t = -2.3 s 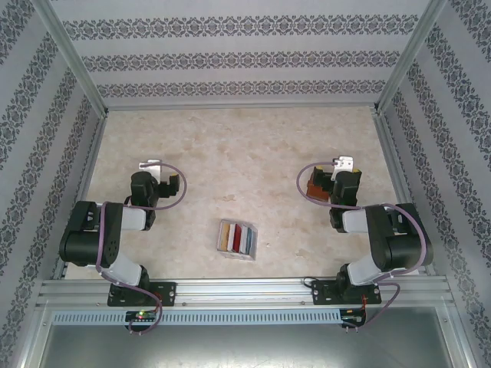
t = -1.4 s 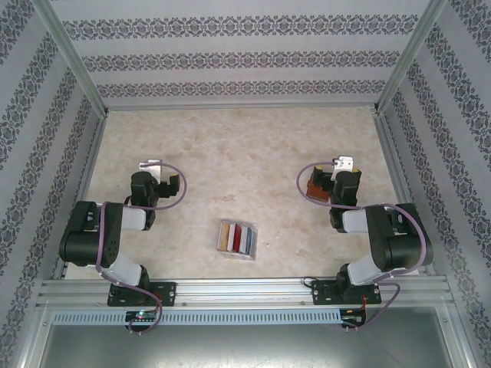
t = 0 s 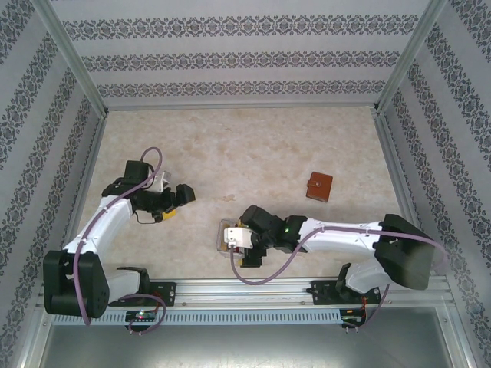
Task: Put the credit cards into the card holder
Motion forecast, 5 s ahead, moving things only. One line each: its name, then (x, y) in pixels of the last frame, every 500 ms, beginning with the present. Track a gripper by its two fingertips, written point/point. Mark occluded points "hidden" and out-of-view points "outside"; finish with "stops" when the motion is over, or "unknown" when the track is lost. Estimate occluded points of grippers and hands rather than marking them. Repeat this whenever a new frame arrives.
clear plastic tray of credit cards: (237, 239) (232, 203) (230, 186) stops
brown leather card holder: (319, 186) (319, 186) (319, 186) (319, 186) (318, 187) (298, 192) (278, 196) (260, 201) (259, 203) (256, 206) (252, 209)
robot's left gripper: (177, 212)/(196, 200) (177, 209)/(196, 198) (174, 209)/(194, 200) (175, 209)/(195, 200) (174, 209)/(194, 199) (174, 209)/(194, 200) (174, 210)/(194, 200) (174, 211)/(194, 202) (179, 216)/(196, 205) (207, 227)/(222, 221) (221, 227)/(233, 223)
robot's right gripper: (241, 259)/(240, 230) (241, 222)/(248, 196) (246, 194)/(262, 173) (313, 178)/(338, 186) (304, 196)/(325, 199) (260, 207)/(284, 208) (271, 187)/(290, 189) (251, 213)/(268, 216) (266, 200)/(280, 200) (266, 212)/(268, 212) (262, 214)/(263, 215)

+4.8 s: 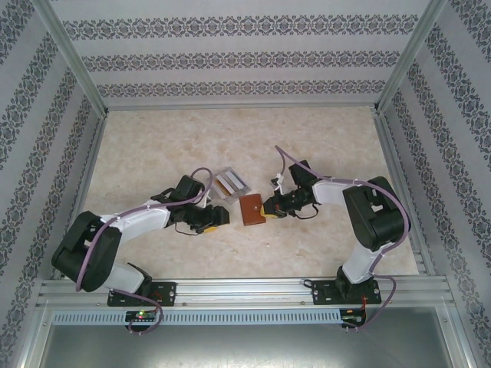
brown leather card holder: (252, 209) (252, 209) (252, 209) (255, 209) (255, 209) (255, 209) (254, 209) (255, 212) (253, 215) (250, 220) (247, 223)
robot's left gripper: (217, 227)/(229, 223) (231, 220)/(242, 217) (241, 219)/(245, 218) (241, 219)/(243, 218) (239, 218)/(246, 217) (247, 217)/(247, 217) (245, 217)/(245, 217) (246, 219)/(246, 219) (245, 219)/(245, 219) (233, 230)/(249, 226) (232, 229)/(251, 226)
robot's right gripper: (261, 214)/(262, 214) (264, 213)/(267, 214) (261, 215)/(264, 216) (264, 213)/(270, 215) (263, 208)/(270, 211) (261, 207)/(266, 209) (262, 210)/(271, 211) (254, 212)/(263, 212) (262, 212)/(263, 212) (271, 223)/(271, 223) (259, 217)/(259, 217)

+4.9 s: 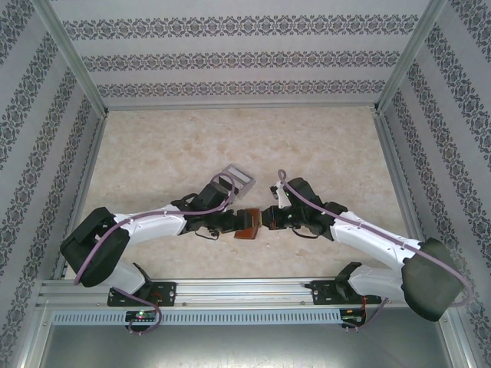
robot's left gripper: (232, 230)/(251, 226) (233, 229)/(244, 228) (222, 228)/(241, 226) (223, 224)/(239, 222) (230, 225)/(231, 225) (234, 225)/(237, 225) (236, 227)/(242, 226) (231, 223)/(242, 222) (234, 223)/(235, 223) stops
robot's right gripper: (261, 220)/(262, 219) (256, 215)/(257, 215) (264, 216)/(265, 216) (265, 219)/(266, 219) (267, 220)/(271, 220) (261, 207)/(275, 212) (246, 203)/(257, 209) (242, 207)/(253, 212) (242, 207)/(254, 213) (236, 212)/(248, 219) (238, 214)/(252, 222)

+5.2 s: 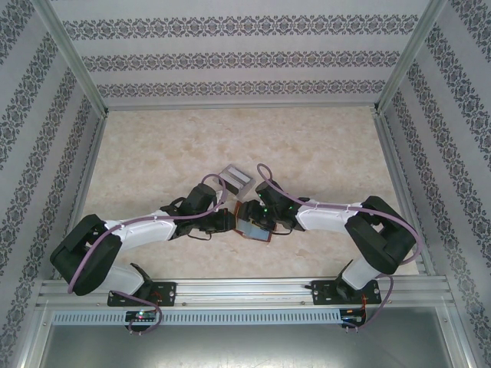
robot's left gripper: (234, 224)/(236, 224) (234, 226)/(238, 225) (238, 227)/(239, 227) (235, 228)/(242, 226) (238, 228)/(240, 227) (237, 226)/(240, 226) (225, 225)/(241, 221) (220, 223)/(231, 221) (193, 218)/(208, 211) (200, 218)/(214, 212) (206, 217)/(219, 210)
robot's right gripper: (240, 215)/(251, 221) (243, 218)/(252, 223) (244, 214)/(253, 218) (247, 216)/(255, 220) (249, 216)/(257, 219) (258, 213)/(267, 216) (251, 219)/(259, 221) (243, 218)/(261, 218) (251, 228)/(270, 219) stops

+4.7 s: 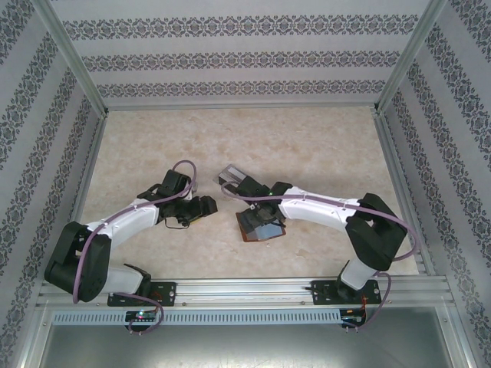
robot's left gripper: (201, 218)/(216, 211) (209, 218)/(222, 212) (219, 216)/(229, 213) (245, 218)/(250, 218) (244, 225)/(245, 225) (238, 229)/(239, 229) stops
robot's right gripper: (248, 223)/(268, 213) (249, 225)/(266, 218) (254, 217)/(269, 214) (277, 204)/(290, 205) (257, 184)/(271, 183) (228, 181)/(241, 175) (231, 185)/(244, 178) (232, 181)/(243, 174) (236, 174)/(244, 169) (238, 172)/(246, 166) (237, 173)/(247, 166)

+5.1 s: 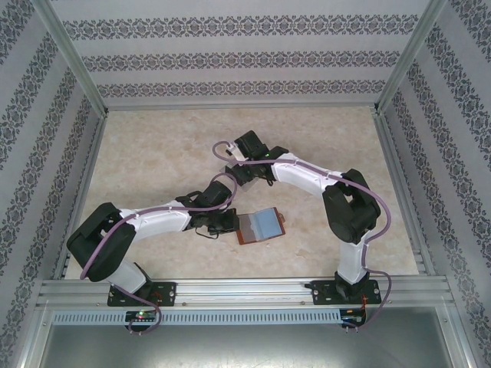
robot's right gripper: (237, 174)/(247, 167) (237, 171)/(247, 167) (233, 178)/(242, 175) (228, 178)/(236, 177) (228, 178)/(235, 177) (230, 181)/(238, 178) (227, 182)/(234, 180) (229, 181)/(233, 180) (230, 181)/(231, 181) (236, 177)/(236, 177) (236, 176)/(244, 173)

